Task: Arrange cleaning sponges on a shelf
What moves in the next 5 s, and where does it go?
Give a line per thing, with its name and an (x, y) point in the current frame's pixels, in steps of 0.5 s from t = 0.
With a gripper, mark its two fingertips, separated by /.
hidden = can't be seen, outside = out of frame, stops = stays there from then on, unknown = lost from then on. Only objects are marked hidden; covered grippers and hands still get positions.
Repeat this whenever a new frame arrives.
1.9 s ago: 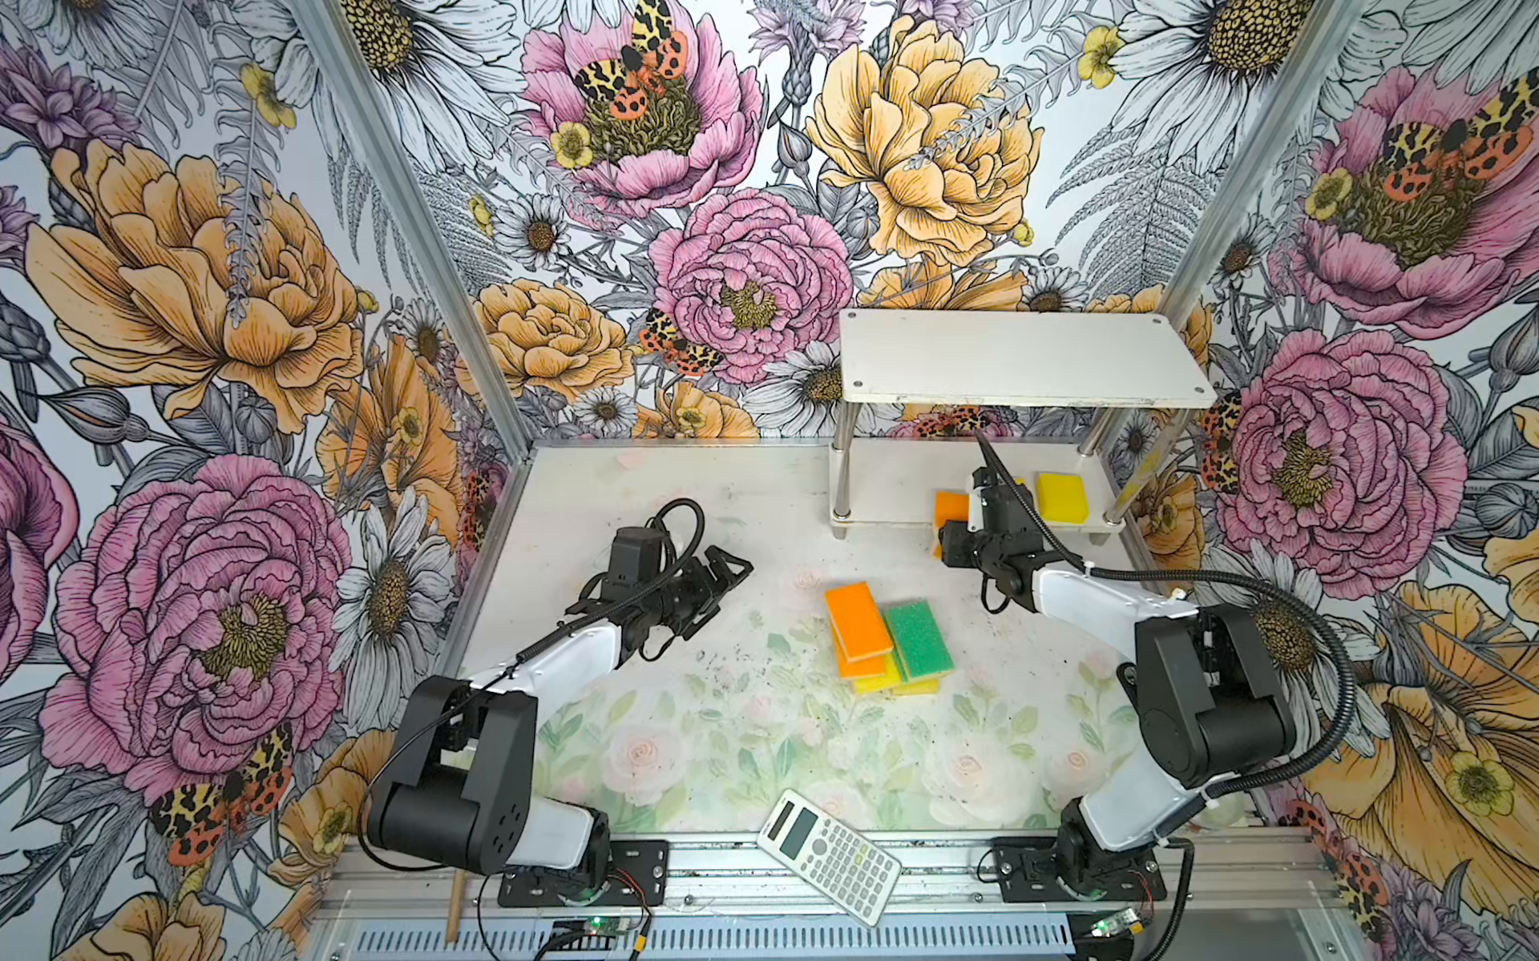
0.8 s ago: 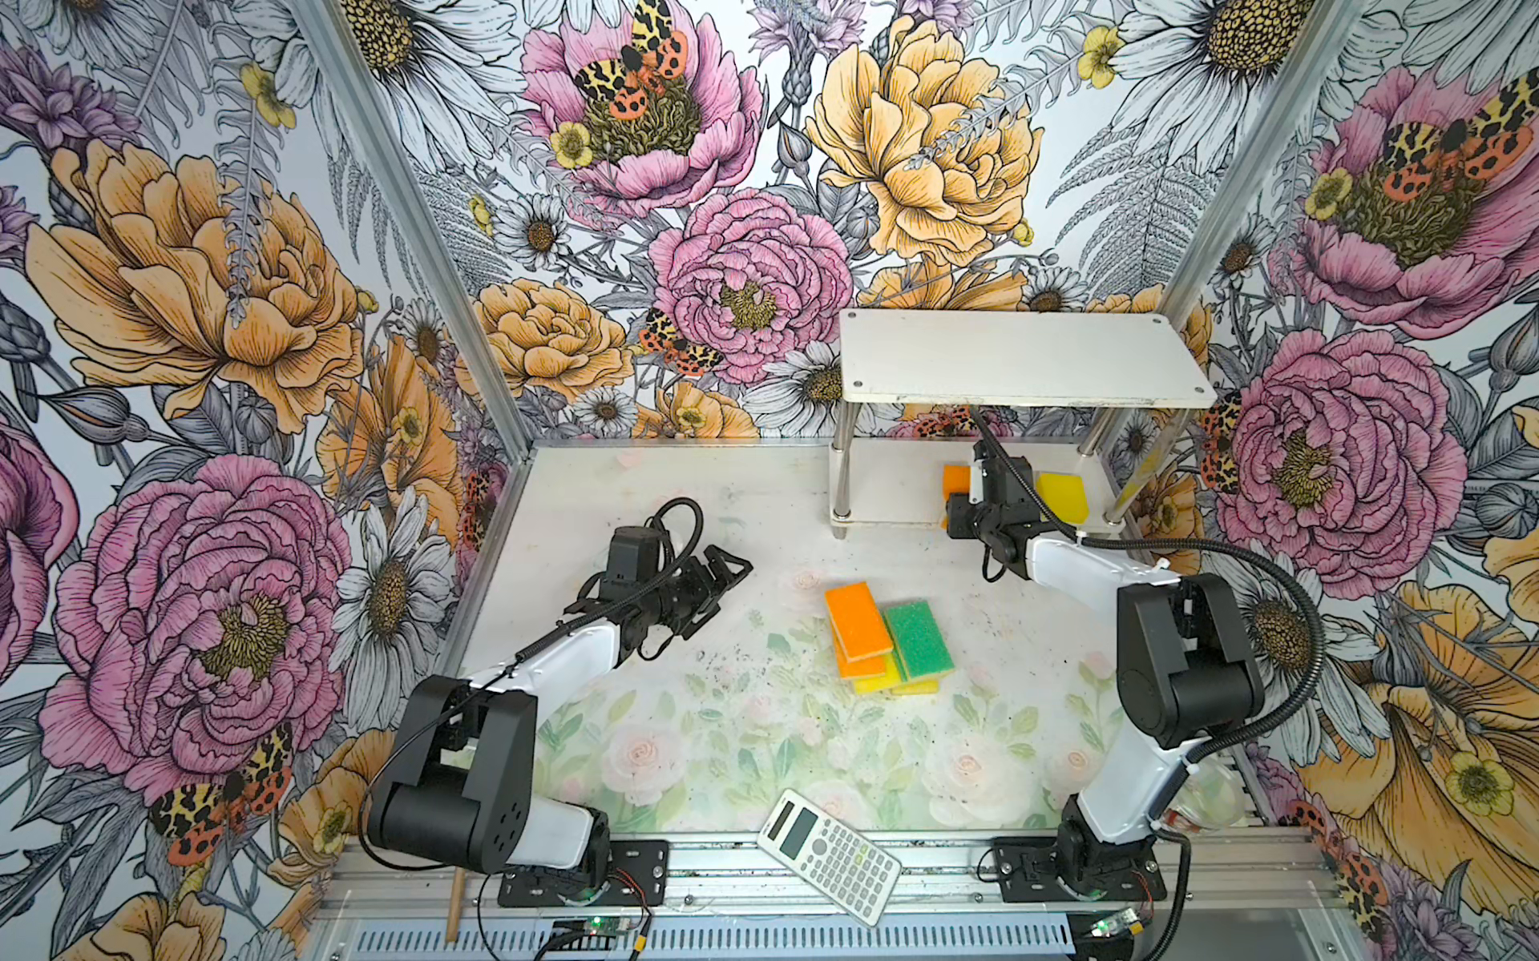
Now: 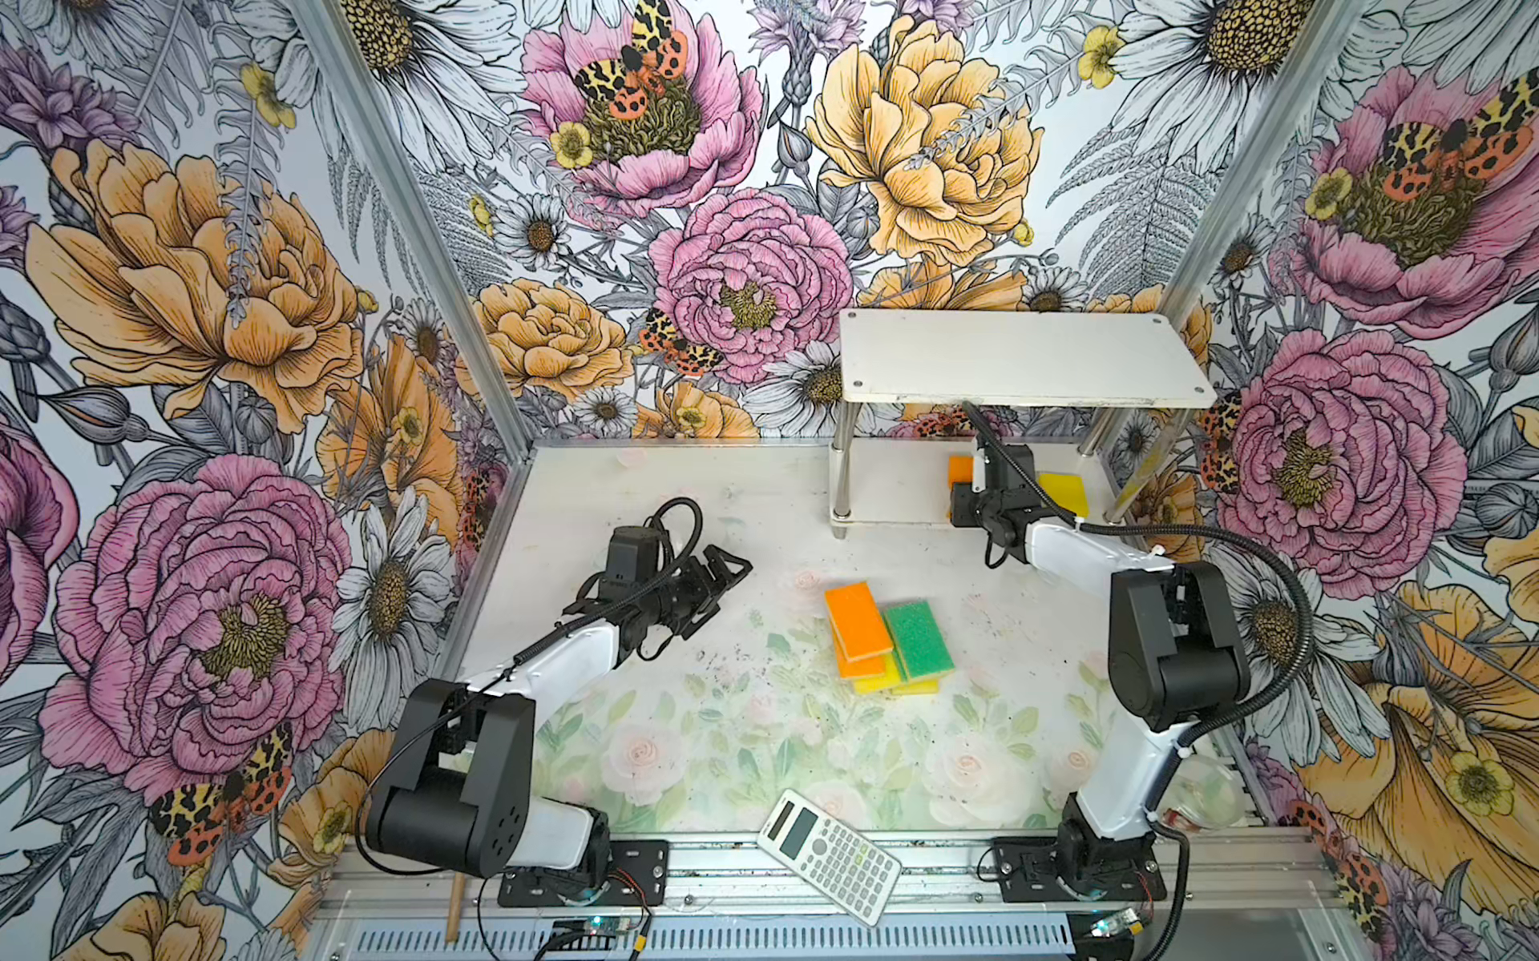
robot's right gripper: (955, 495)/(983, 495) (950, 497)/(980, 497) (950, 493)/(980, 493) (945, 495)/(976, 494) (944, 493)/(980, 493) (941, 494)/(980, 494) (940, 495)/(981, 494) (940, 495)/(983, 494) (930, 500)/(971, 499) (917, 529)/(955, 531) (917, 523)/(954, 525)

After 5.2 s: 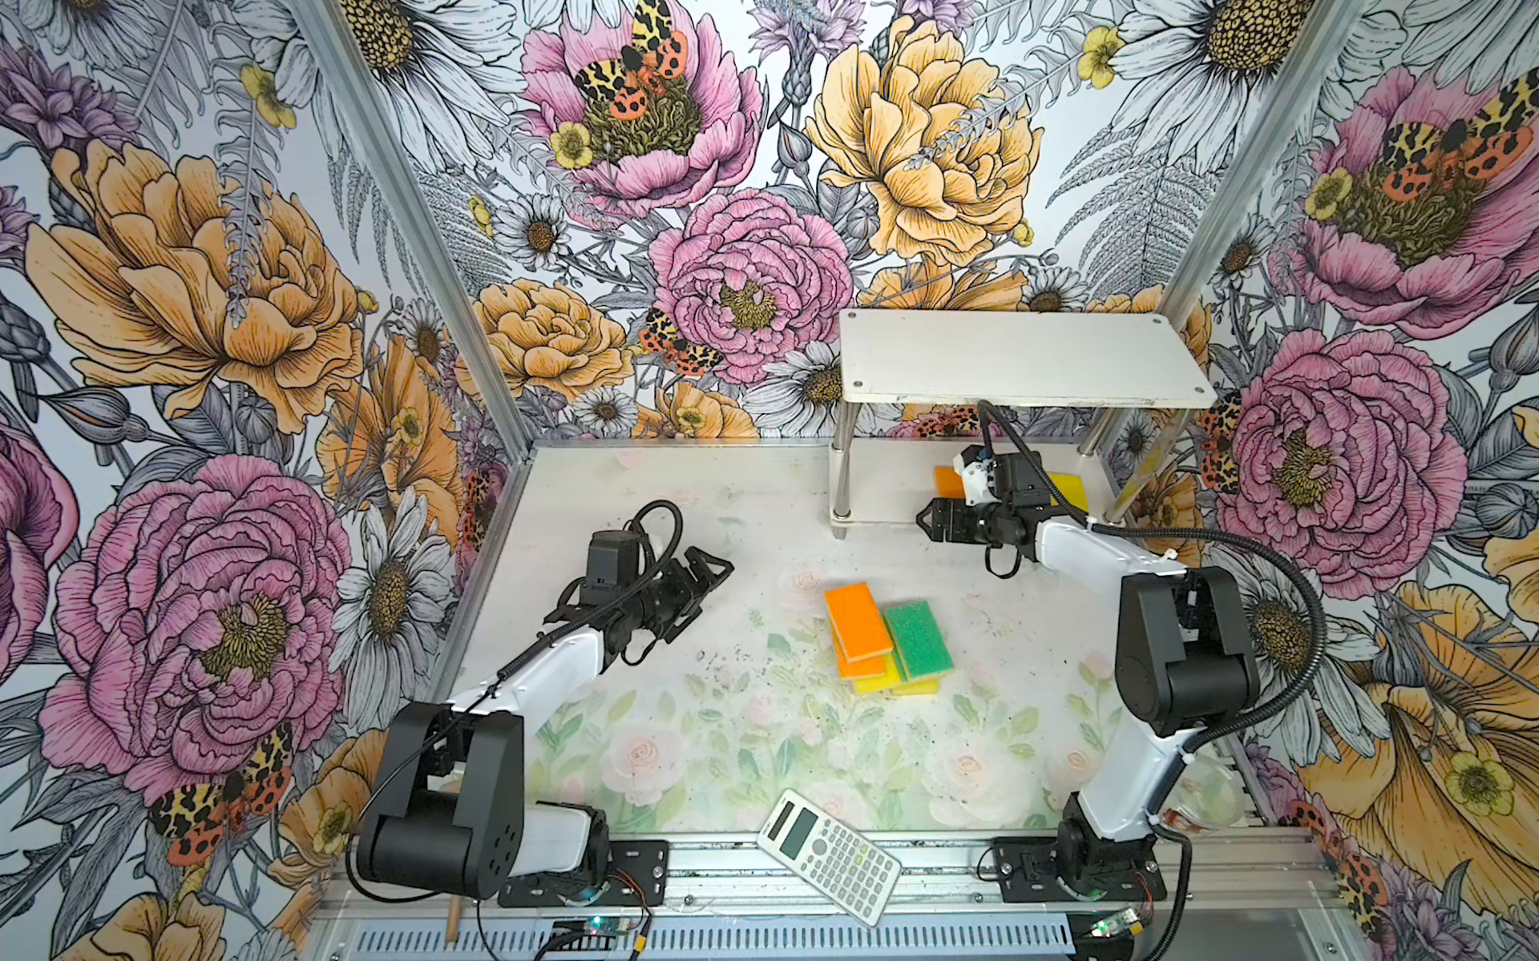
orange sponge: (856, 620) (856, 620) (856, 620) (856, 620) (856, 620) (856, 620) (856, 620) (856, 618) (867, 593) (911, 544) (923, 503)
robot's right gripper: (920, 518)/(958, 521) (921, 520)/(959, 523) (910, 544)/(951, 545) (864, 606)/(910, 596) (845, 633)/(897, 617) (837, 636)/(888, 617) (838, 640)/(883, 622) (846, 635)/(877, 622) (856, 612)/(885, 601) (904, 562)/(935, 558) (914, 519)/(944, 517)

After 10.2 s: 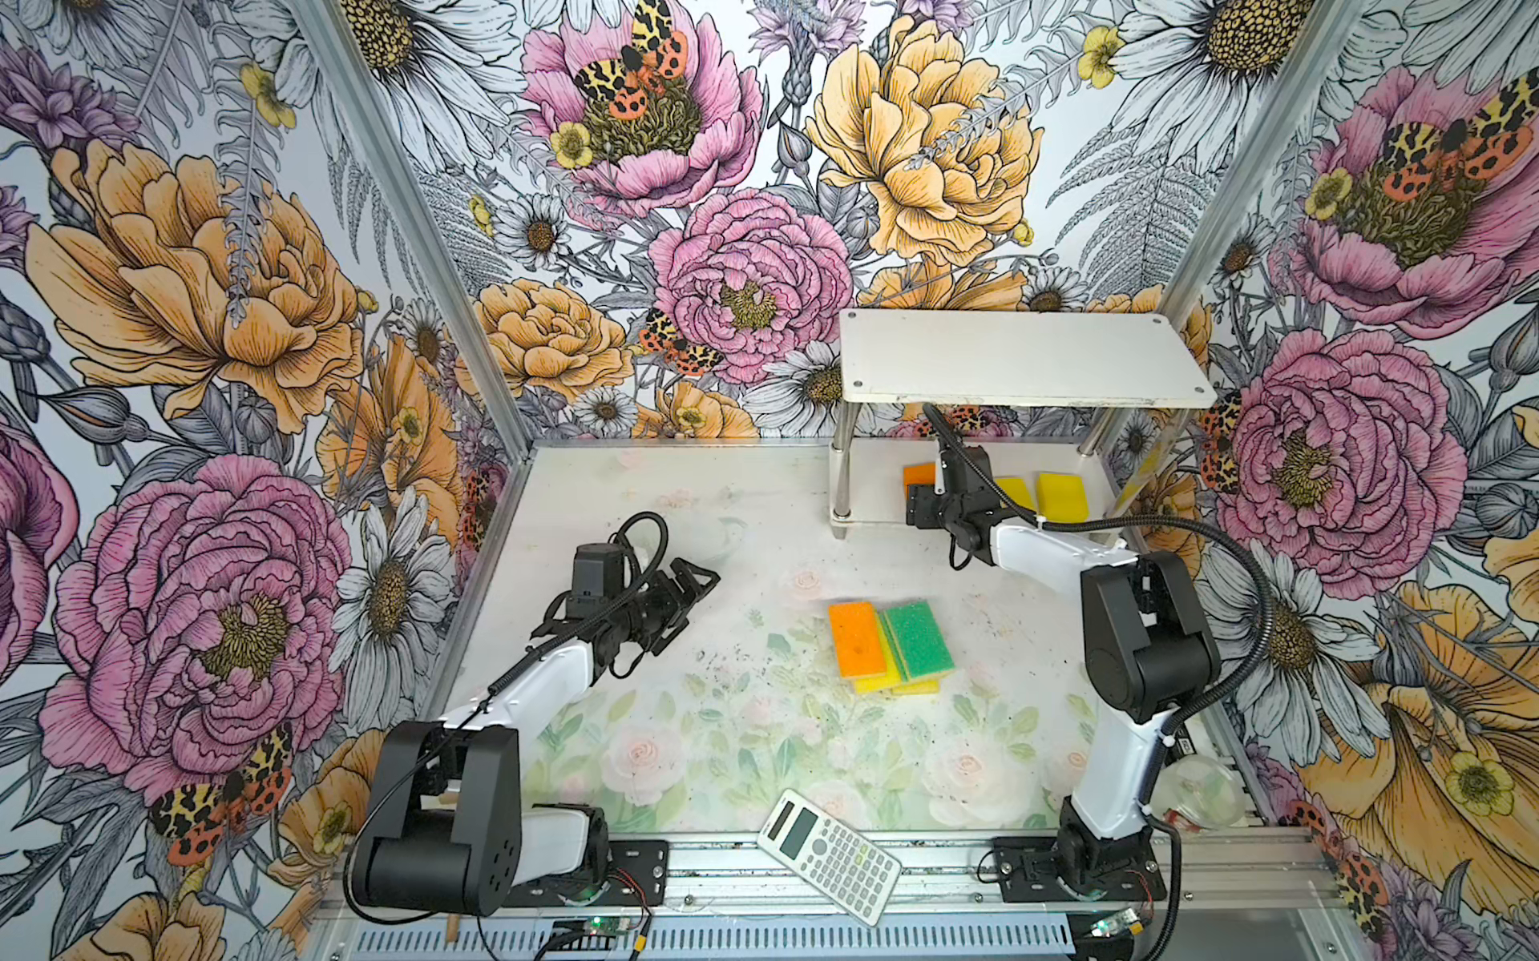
robot's right gripper: (912, 496)/(954, 496) (912, 492)/(952, 491) (902, 494)/(939, 492) (896, 495)/(937, 493) (894, 494)/(944, 500) (885, 499)/(927, 508) (892, 504)/(921, 510) (903, 505)/(918, 508) stops

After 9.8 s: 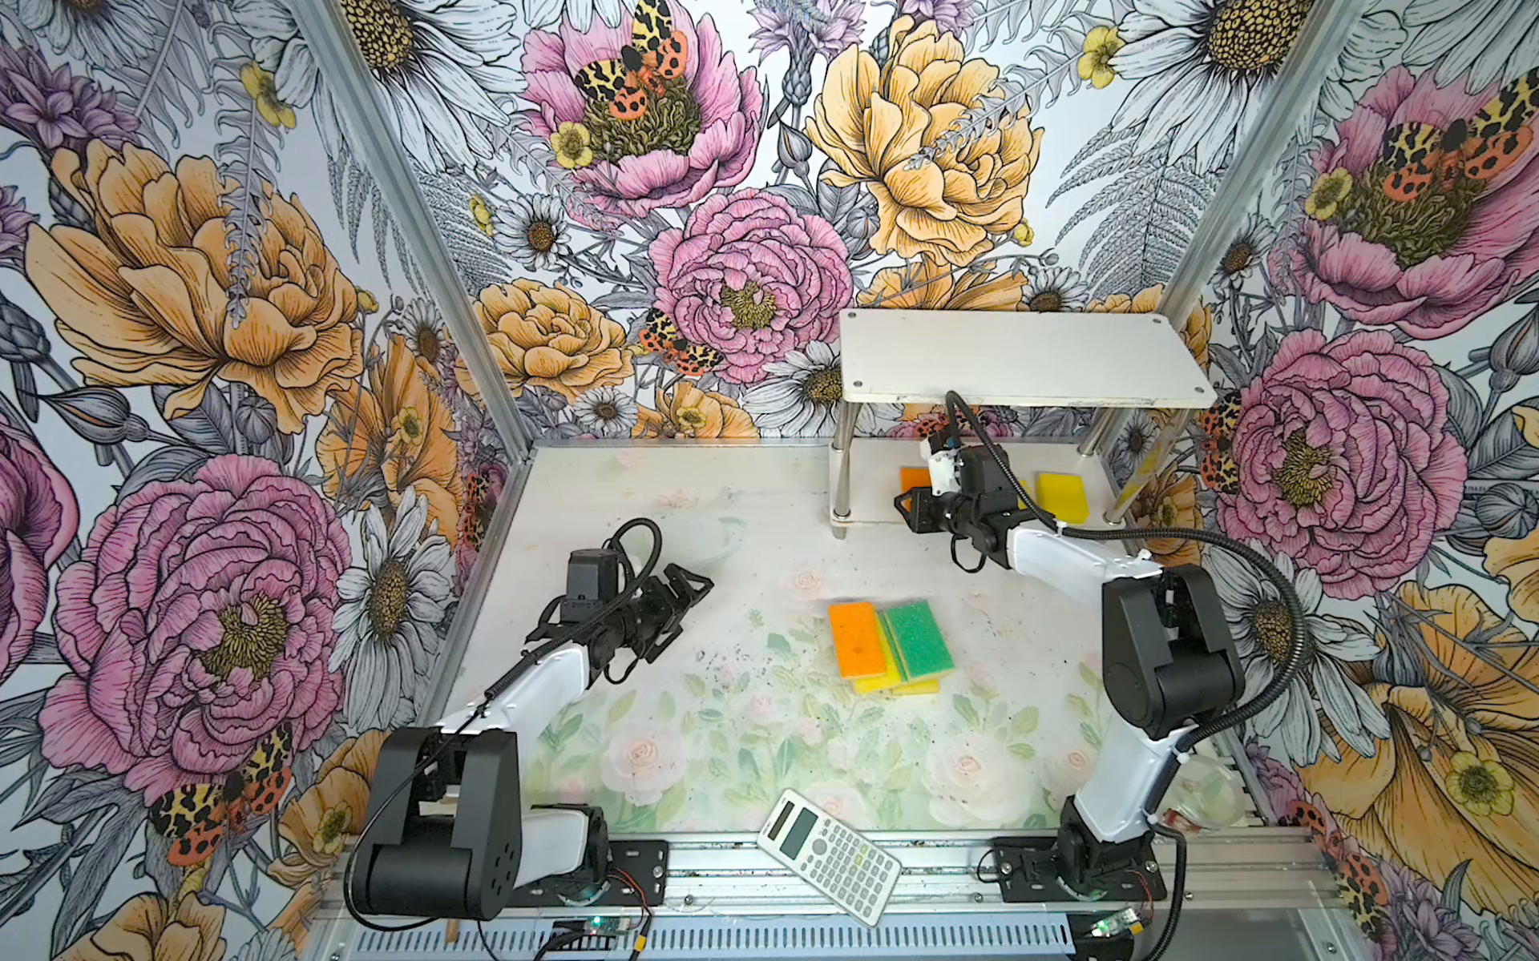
robot's left gripper: (681, 627)/(711, 585) (681, 627)/(711, 585) (681, 627)/(711, 585) (681, 627)/(711, 585) (694, 633)/(726, 593) (715, 641)/(750, 604) stops
robot's right gripper: (896, 501)/(911, 500) (891, 509)/(906, 509) (897, 507)/(912, 507) (893, 502)/(915, 501) (854, 567)/(892, 558) (842, 635)/(890, 625) (824, 650)/(878, 637) (828, 655)/(884, 641) (829, 658)/(880, 645) (837, 655)/(872, 646) (841, 642)/(873, 634)

